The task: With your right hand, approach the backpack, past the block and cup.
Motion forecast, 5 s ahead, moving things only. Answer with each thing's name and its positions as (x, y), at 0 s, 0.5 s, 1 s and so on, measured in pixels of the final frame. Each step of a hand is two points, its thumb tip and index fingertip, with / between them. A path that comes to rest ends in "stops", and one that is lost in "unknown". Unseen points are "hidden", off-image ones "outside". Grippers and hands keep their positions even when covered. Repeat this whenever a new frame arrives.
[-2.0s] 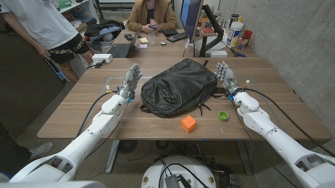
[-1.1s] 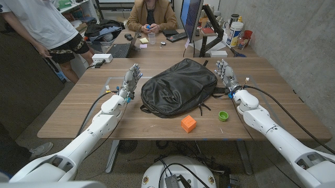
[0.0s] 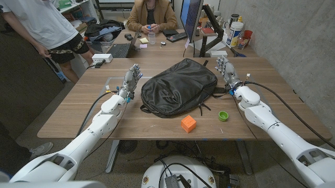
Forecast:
right robot hand: (215, 67)/(218, 57) (215, 66)/(218, 56) (215, 65)/(218, 55) (215, 63)/(217, 53) (214, 61)/(216, 52) (213, 59)/(214, 50) (213, 58)/(213, 49) (212, 56)/(213, 48) (210, 54)/(212, 46) (207, 53)/(210, 44) (206, 52)/(208, 43)

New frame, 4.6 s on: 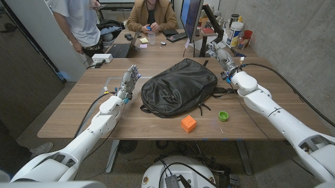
right robot hand: (207, 52)/(209, 44) (206, 52)/(208, 42) (206, 51)/(206, 41) (205, 50)/(203, 40) (204, 50)/(200, 40) (201, 49)/(197, 40) (197, 48)/(195, 41) (195, 48)/(193, 42) (193, 48)/(191, 43) (190, 47)/(189, 43) (187, 48)/(188, 44)

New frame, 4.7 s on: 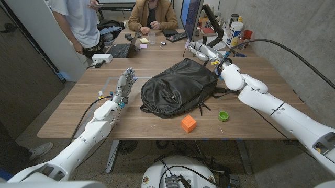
right robot hand: (188, 47)/(189, 43) (187, 49)/(188, 44) (185, 50)/(186, 45) (183, 53)/(185, 46) (181, 55)/(184, 48) (180, 57)/(183, 50) (179, 58)/(182, 51) (178, 60)/(181, 52) (178, 61)/(181, 54) (178, 62)/(180, 55) (177, 63)/(179, 56)

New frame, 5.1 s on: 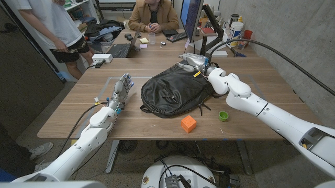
right robot hand: (176, 63)/(179, 56) (176, 64)/(178, 57) (175, 66)/(177, 59) (174, 67)/(176, 60) (172, 68)/(175, 61) (172, 69)/(175, 62) (172, 70)/(174, 63) (172, 72)/(174, 64) (171, 73)/(173, 66) (171, 74)/(172, 68) (171, 75)/(171, 69)

